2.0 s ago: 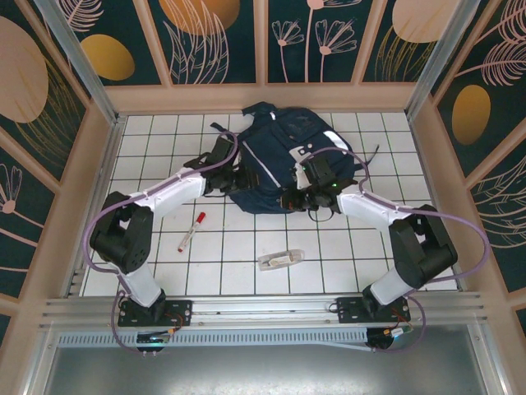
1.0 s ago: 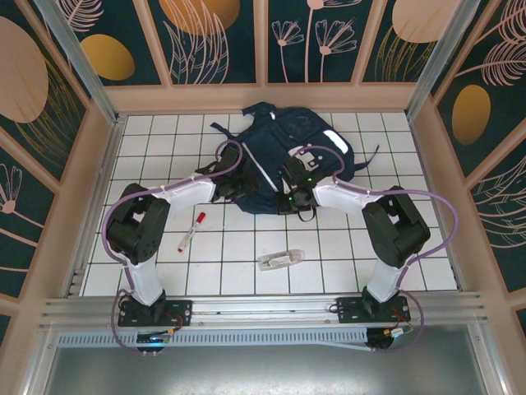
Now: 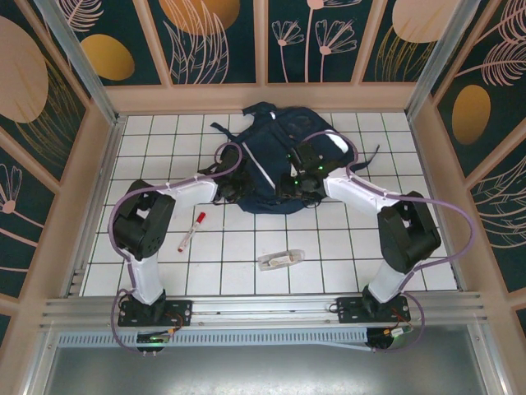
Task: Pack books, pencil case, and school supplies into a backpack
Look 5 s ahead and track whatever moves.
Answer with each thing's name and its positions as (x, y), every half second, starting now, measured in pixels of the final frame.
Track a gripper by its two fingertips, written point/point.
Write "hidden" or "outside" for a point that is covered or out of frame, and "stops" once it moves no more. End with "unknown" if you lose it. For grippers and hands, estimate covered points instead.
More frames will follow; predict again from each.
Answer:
left gripper: (246, 193)/(245, 187) (254, 180)/(252, 176) (259, 177)/(257, 173) (260, 175)/(258, 171) (260, 174)/(258, 170) (259, 174)/(257, 170) (255, 175)/(253, 171) (254, 178)/(252, 173) (259, 185)/(257, 179) (265, 187)/(265, 178) (255, 159)/(255, 148)
right gripper: (277, 197)/(277, 186) (269, 196)/(269, 185) (267, 197)/(268, 187) (275, 196)/(275, 188) (280, 199)/(279, 191) (279, 199)/(279, 192) (299, 191)/(299, 184) (313, 186)/(313, 179) (318, 188)/(319, 180) (318, 185)/(320, 178) (311, 188)/(313, 180)

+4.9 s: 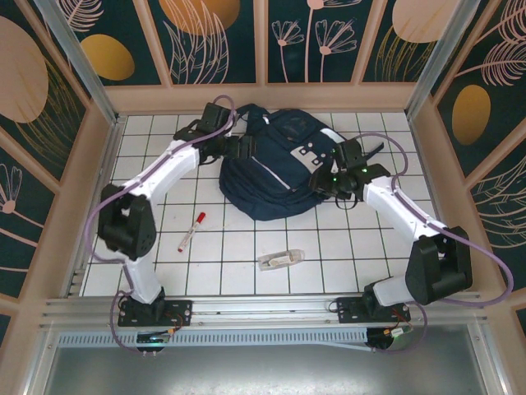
navy backpack: (281, 164) (281, 166) (275, 172) (275, 172) (277, 169) (276, 171) stops
left gripper: (255, 153)/(255, 142) (256, 182)/(258, 171) (261, 205)/(264, 194) (270, 206)/(261, 173) (270, 206)/(272, 180) (268, 203)/(269, 180) (266, 201)/(266, 179) (265, 199)/(263, 179) (265, 199)/(263, 179) (268, 191)/(265, 184) (268, 192)/(266, 188)
right gripper: (311, 188)/(312, 179) (311, 189)/(312, 181) (307, 181)/(309, 173) (316, 178)/(318, 169) (316, 183)/(317, 174) (316, 189)/(315, 180) (315, 195)/(312, 186) (314, 199)/(309, 190) (311, 196)/(305, 187) (312, 197)/(306, 188) (294, 212)/(288, 202)

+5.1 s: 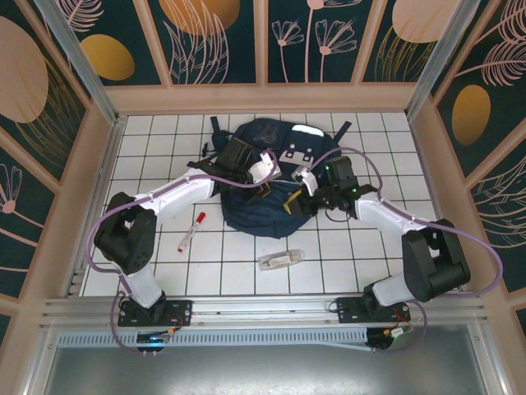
left gripper: (268, 193)/(266, 188) (268, 194)/(267, 190) (269, 195)/(267, 191) (269, 196)/(267, 192) (269, 198)/(267, 194) (273, 202)/(276, 197) (278, 211)/(281, 206) (265, 207)/(268, 202) (251, 203)/(255, 198) (238, 199)/(242, 194) (238, 198)/(241, 194)
right gripper: (291, 216)/(284, 205) (295, 211)/(289, 202) (299, 207)/(294, 199) (302, 204)/(298, 197) (299, 203)/(295, 198) (297, 198)/(294, 193) (296, 198)/(293, 193) (296, 202)/(293, 196) (297, 205)/(294, 199) (298, 208)/(294, 202) (290, 211)/(286, 205)

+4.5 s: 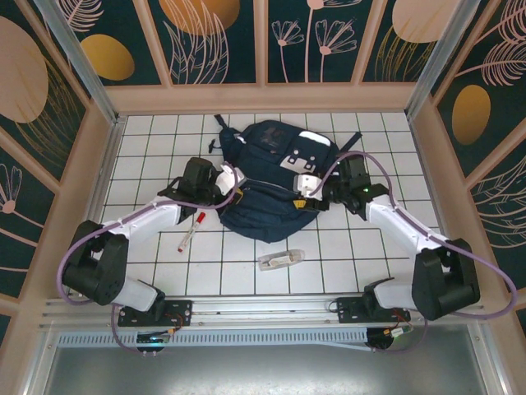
navy backpack: (277, 179) (282, 180) (288, 181) (291, 183) (292, 187) stops
white marker with red cap: (192, 232) (192, 232) (192, 232) (192, 232) (192, 232) (192, 232) (192, 232) (197, 226) (202, 219) (208, 213) (231, 207)
left gripper: (238, 199)/(242, 194) (238, 198)/(241, 194) (237, 198)/(240, 194) (237, 197)/(240, 193) (237, 193)/(240, 188) (233, 184)/(238, 175) (231, 206)/(237, 197) (223, 207)/(229, 199) (215, 207)/(221, 201) (207, 208)/(213, 203) (224, 204)/(228, 198)
right gripper: (298, 208)/(294, 202) (290, 211)/(286, 205) (282, 214)/(278, 208) (267, 214)/(263, 208) (272, 211)/(270, 205) (277, 207)/(274, 202) (279, 196)/(272, 188) (268, 199)/(264, 190) (258, 203)/(256, 191) (248, 207)/(247, 193) (252, 206)/(252, 195)

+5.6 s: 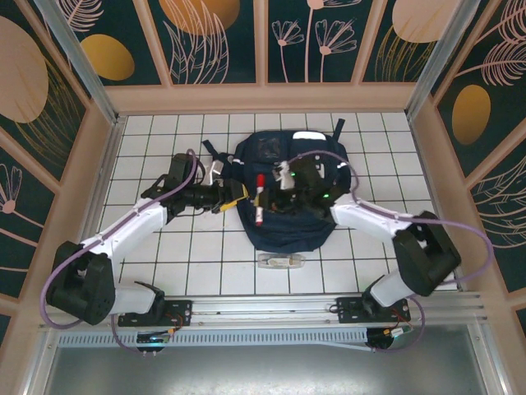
white marker with red cap: (260, 200) (275, 202) (291, 203) (307, 205) (297, 203) (288, 202) (289, 200) (294, 189) (294, 189) (294, 178) (296, 177)
left gripper: (244, 200)/(246, 192) (260, 194)/(262, 188) (275, 189)/(279, 184) (291, 184)/(295, 179) (286, 186)/(290, 182) (281, 188)/(286, 184) (280, 187)/(285, 183) (280, 184)/(285, 179) (277, 184)/(282, 179) (275, 182)/(280, 177) (273, 181)/(277, 176)
right gripper: (256, 206)/(257, 197) (273, 209)/(272, 200) (290, 213)/(287, 202) (307, 216)/(302, 204) (301, 222)/(300, 210) (293, 224)/(297, 213) (289, 212)/(290, 202) (296, 199)/(298, 191) (296, 201)/(299, 192) (298, 190)/(300, 180) (290, 205)/(292, 193)

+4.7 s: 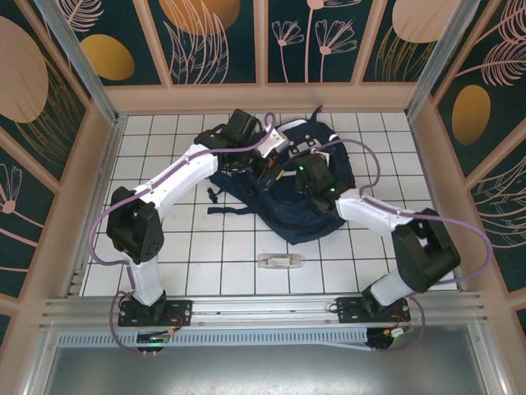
navy backpack: (290, 179) (292, 184) (296, 170) (297, 170) (296, 170) (296, 170) (295, 173) (292, 178) stops
clear plastic stationery case: (281, 261) (281, 261) (281, 261) (281, 261) (283, 246) (285, 227) (297, 207) (304, 195) (296, 187) (293, 184) (293, 176)
left gripper: (275, 180)/(279, 175) (271, 182)/(276, 177) (272, 166)/(277, 161) (269, 178)/(274, 173) (271, 175)/(276, 170) (274, 168)/(279, 163) (275, 165)/(280, 160) (275, 172)/(280, 168) (277, 178)/(282, 174) stops
right gripper: (298, 184)/(301, 174) (285, 219)/(286, 206) (293, 267)/(282, 259) (289, 275)/(287, 255) (291, 263)/(289, 246) (295, 247)/(291, 235) (298, 229)/(301, 218) (304, 210)/(301, 198) (300, 200)/(298, 185) (311, 203)/(308, 178) (299, 193)/(298, 177)

